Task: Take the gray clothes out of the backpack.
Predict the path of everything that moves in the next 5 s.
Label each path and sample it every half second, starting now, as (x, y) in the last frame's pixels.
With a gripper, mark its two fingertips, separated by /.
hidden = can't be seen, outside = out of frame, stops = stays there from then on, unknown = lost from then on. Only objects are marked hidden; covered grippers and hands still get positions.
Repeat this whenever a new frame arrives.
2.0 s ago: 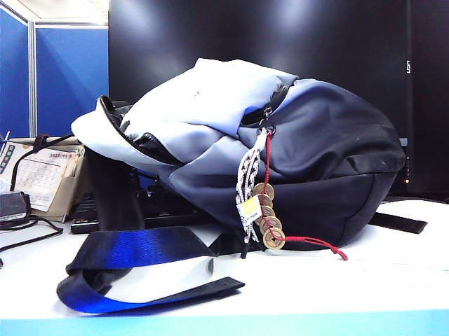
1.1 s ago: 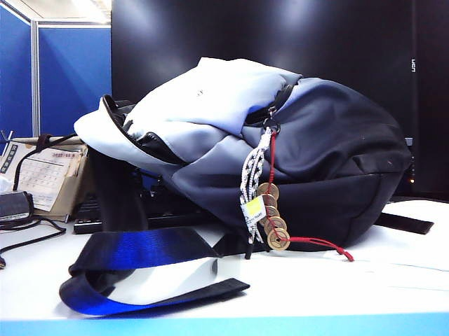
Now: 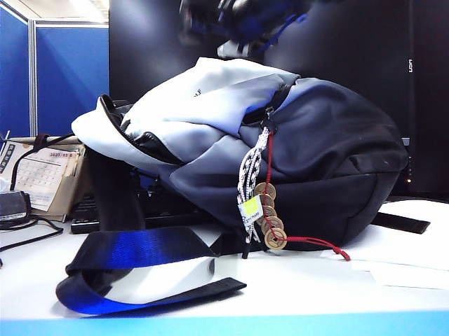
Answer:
white and navy backpack: (243, 153) (244, 155) (245, 157) (246, 146) (253, 141) (253, 141) (251, 141) (251, 141) (251, 141) (249, 142) (247, 145)
gray clothes: hidden hidden hidden hidden hidden hidden hidden hidden hidden (187, 114) (118, 56)
left gripper: outside outside outside outside outside outside (157, 40)/(151, 32) (217, 106)/(210, 93) (234, 122)/(229, 115) (208, 116)/(203, 111) outside
right gripper: (184, 41)/(219, 53) (175, 91)/(196, 103) (176, 106)/(182, 111) (187, 48)/(194, 51) outside outside outside outside outside outside (224, 6)/(241, 24)

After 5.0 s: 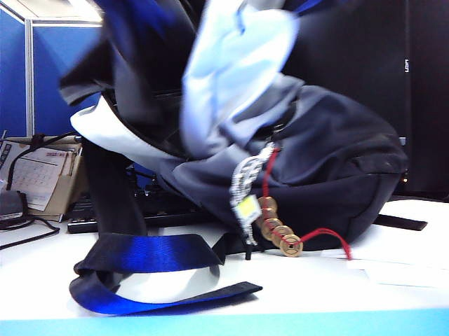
white and navy backpack: (248, 144) (243, 155) stops
gray clothes: (130, 56) (10, 53) (13, 90) (37, 182) stops
right gripper: (228, 4)/(244, 20) (187, 18)/(214, 60) outside outside outside outside outside outside outside outside outside

